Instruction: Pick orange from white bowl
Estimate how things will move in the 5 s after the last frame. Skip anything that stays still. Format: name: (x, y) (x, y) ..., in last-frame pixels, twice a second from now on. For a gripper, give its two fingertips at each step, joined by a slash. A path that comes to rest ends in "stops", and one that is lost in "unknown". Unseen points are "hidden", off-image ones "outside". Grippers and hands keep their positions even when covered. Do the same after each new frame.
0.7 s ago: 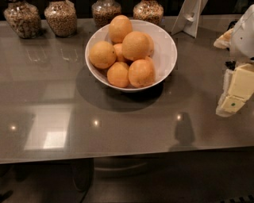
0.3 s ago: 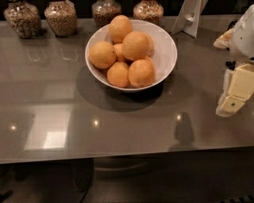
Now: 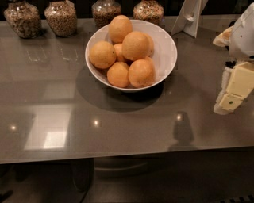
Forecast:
robot gripper with cream fingers: (219, 111)/(214, 42) (196, 96)/(202, 31) (167, 78)/(185, 15) (153, 68)/(177, 13) (145, 62)/(170, 13) (139, 58)/(163, 15) (135, 55)/(158, 17) (131, 54)/(153, 20) (127, 55)/(148, 24) (125, 58)/(144, 29) (125, 61)/(142, 35)

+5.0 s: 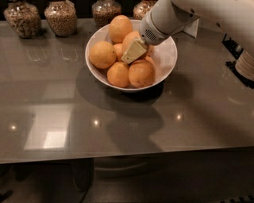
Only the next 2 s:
large orange: (136, 45) (136, 45) (135, 43) (133, 40) (132, 38)
robot gripper with cream fingers: (125, 61)/(142, 35) (125, 61)/(141, 36) (125, 59)/(140, 35) (124, 57)/(139, 32) (123, 54)/(138, 29)

